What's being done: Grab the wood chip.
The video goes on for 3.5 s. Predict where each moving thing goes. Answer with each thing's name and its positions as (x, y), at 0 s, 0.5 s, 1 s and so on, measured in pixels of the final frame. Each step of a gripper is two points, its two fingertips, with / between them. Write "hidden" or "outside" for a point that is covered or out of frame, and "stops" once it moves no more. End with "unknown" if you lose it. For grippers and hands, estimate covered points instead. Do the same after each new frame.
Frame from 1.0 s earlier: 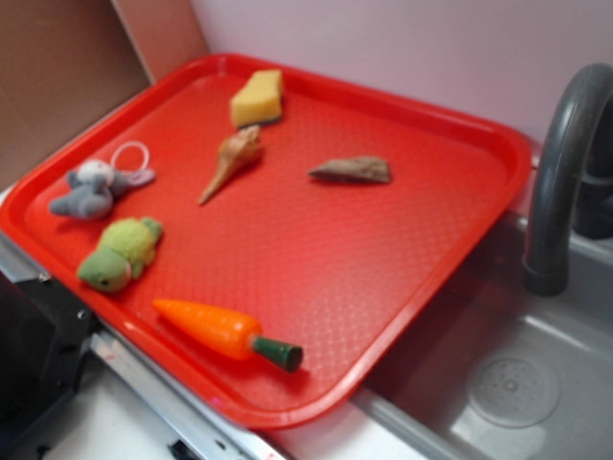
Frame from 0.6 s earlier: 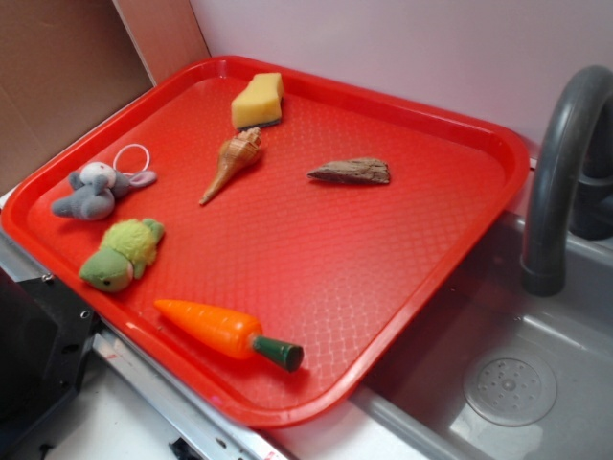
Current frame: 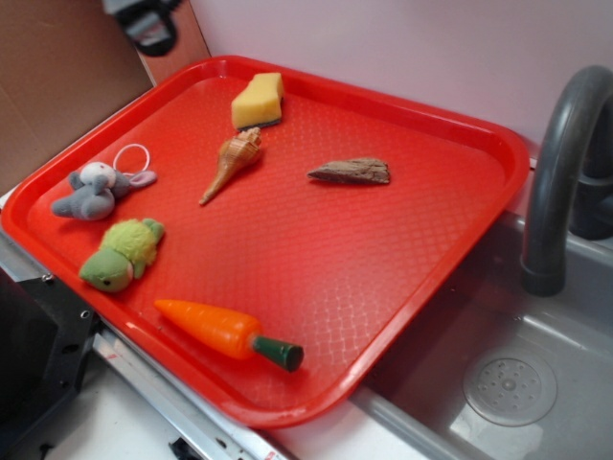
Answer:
brown wood chip: (352, 171) (352, 171) (352, 171) (352, 171) (353, 170) (344, 147) (285, 36) (192, 2)
black robot gripper: (158, 52)/(177, 11) (272, 125)/(287, 74) (336, 177)/(354, 120) (327, 193)/(353, 141) (326, 201)/(348, 157) (323, 180)/(338, 142) (279, 67)/(289, 33) (211, 18)/(216, 0)

